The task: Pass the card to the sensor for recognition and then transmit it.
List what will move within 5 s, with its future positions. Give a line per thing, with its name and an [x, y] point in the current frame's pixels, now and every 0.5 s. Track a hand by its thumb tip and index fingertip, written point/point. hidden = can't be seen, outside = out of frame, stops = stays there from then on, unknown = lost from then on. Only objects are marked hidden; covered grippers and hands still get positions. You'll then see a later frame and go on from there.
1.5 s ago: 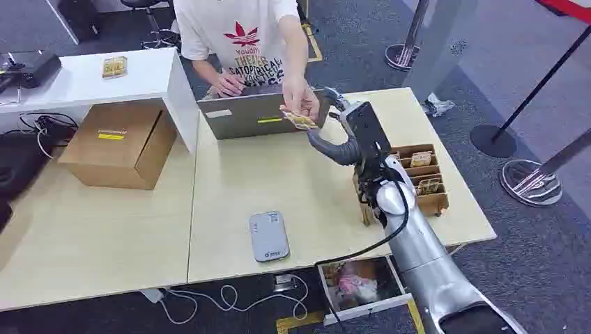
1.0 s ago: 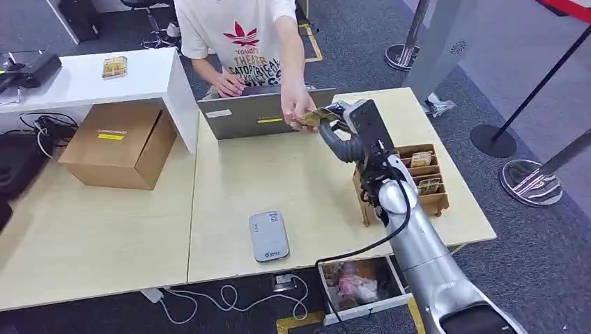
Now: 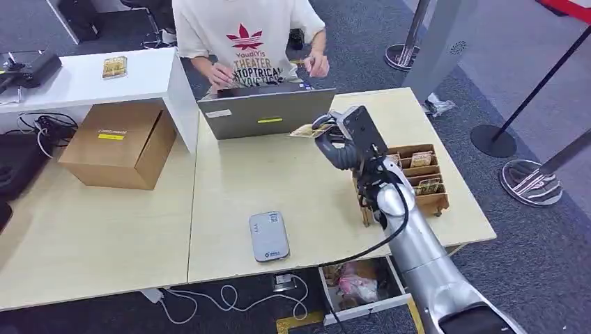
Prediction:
yellow printed card: [311, 131] [297, 158] [284, 185] [273, 206] [262, 221] [262, 223] [264, 228] [270, 228] [275, 225] [281, 227] [280, 231]
robot hand: [319, 136]/[315, 125] [305, 162]/[300, 153] [291, 188]/[285, 180] [280, 209]/[275, 200] [268, 222]/[263, 214] [269, 227]/[263, 220] [271, 230]/[267, 222] [275, 230]/[270, 222] [281, 227]/[276, 220] [287, 229]/[282, 221] [287, 233]/[282, 226]
human hand on the left: [233, 77]/[233, 85] [221, 88]/[219, 95] [209, 99]/[205, 104] outside outside outside outside outside outside outside outside

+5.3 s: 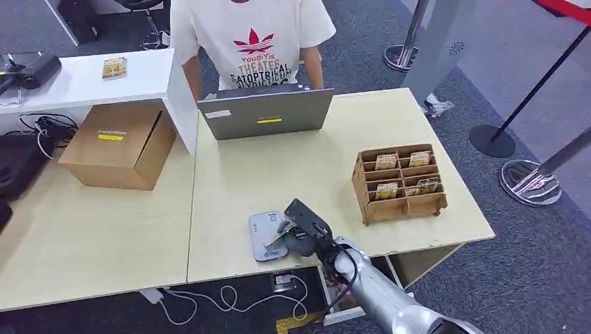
yellow printed card: [277, 235] [271, 236] [267, 232] [270, 205] [278, 173] [288, 139] [298, 105] [297, 89] [289, 85] [240, 50] [276, 55]
robot hand: [284, 237]/[279, 230] [278, 238]/[273, 231] [274, 234]/[269, 226] [279, 207]/[273, 198] [288, 176]/[282, 166] [301, 141]/[295, 132] [314, 106]/[308, 97] [314, 93]/[311, 78] [306, 95]/[307, 69] [299, 103]/[319, 55] [319, 122]/[340, 65]
human hand on the right: outside outside outside outside outside outside [287, 87]/[295, 97] [286, 84]/[288, 93] [284, 78]/[274, 87] [258, 42]/[263, 49] [278, 51]/[279, 57]

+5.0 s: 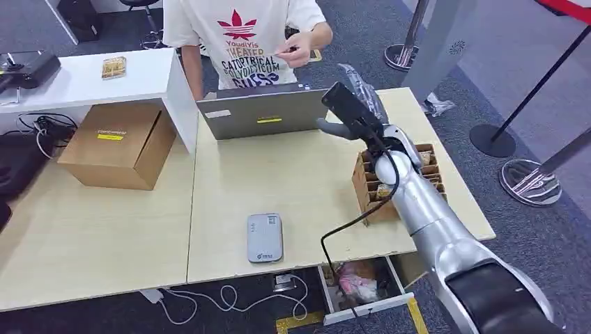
yellow printed card: [276, 55] [298, 61] [327, 75] [343, 94] [345, 101] stops
robot hand: [319, 122]/[340, 65] [330, 130]/[346, 82] [341, 140]/[354, 98] [353, 152]/[358, 116] [362, 161]/[363, 137] [369, 172]/[369, 158] [375, 184]/[374, 171] [377, 183]/[375, 170] [380, 182]/[377, 168] [383, 181]/[379, 167] [387, 183]/[383, 169]
human hand on the right: [278, 51]/[279, 57] [305, 61]/[303, 69] [328, 76]/[333, 83] [341, 92]/[352, 97] [345, 98]/[356, 104] stops

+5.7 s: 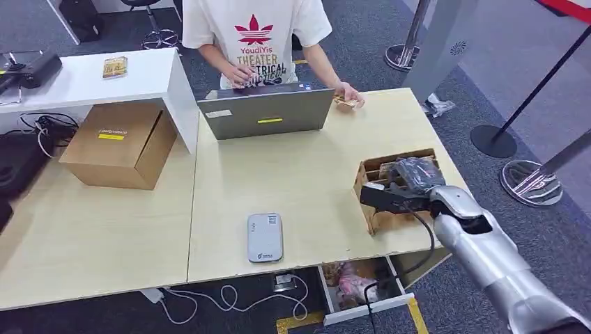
robot hand: [392, 185]/[389, 172] [394, 185]/[390, 175] [394, 184]/[392, 172] [390, 178]/[389, 160] [384, 168]/[383, 133] [382, 167]/[379, 142] [383, 168]/[382, 149] [385, 170]/[384, 154] stops
human hand on the left: [248, 74]/[253, 76] [227, 81]/[223, 89] [226, 88]/[222, 95] outside outside outside outside outside outside outside outside

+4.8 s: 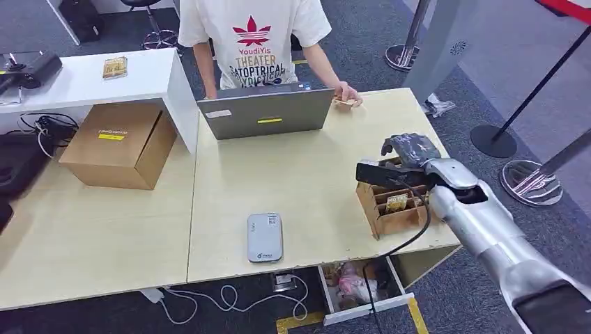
yellow printed card: hidden [392, 173] [393, 174] [395, 176] [396, 178] [396, 178] [396, 178] [397, 179] [398, 180] [402, 183] [406, 185]
robot hand: [384, 166]/[383, 153] [386, 174]/[385, 159] [387, 175]/[387, 160] [388, 175]/[389, 158] [389, 175]/[391, 157] [390, 175]/[392, 157] [390, 175]/[392, 157] [394, 181]/[394, 164] [398, 186]/[397, 171] [403, 188]/[402, 175] [407, 188]/[407, 178]

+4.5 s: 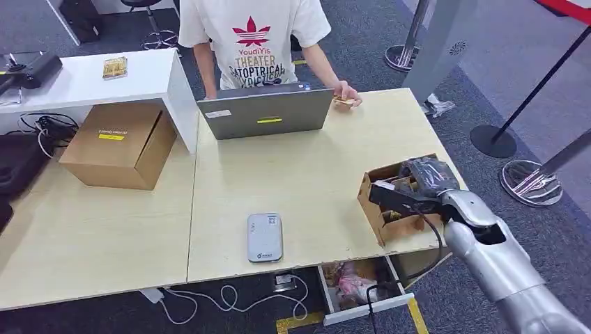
yellow printed card: [402, 183] [406, 185] [407, 183] [407, 175] [404, 159] [400, 133] [395, 107] hidden hidden hidden hidden
robot hand: [403, 188]/[402, 175] [407, 188]/[407, 178] [409, 186]/[408, 177] [409, 175]/[408, 166] [409, 159]/[407, 149] [408, 134]/[406, 125] [407, 109]/[405, 101] [384, 84]/[383, 75] [365, 86]/[364, 74] [359, 96]/[357, 80] [352, 116]/[353, 65]
human hand on the right: [345, 98]/[356, 104] [345, 98]/[356, 104] [345, 98]/[356, 104] [347, 98]/[357, 105] [348, 98]/[358, 104] [351, 97]/[360, 102] [354, 96]/[361, 101] [360, 75]/[372, 73] [356, 92]/[364, 102] [356, 98]/[350, 114] [348, 87]/[360, 91]

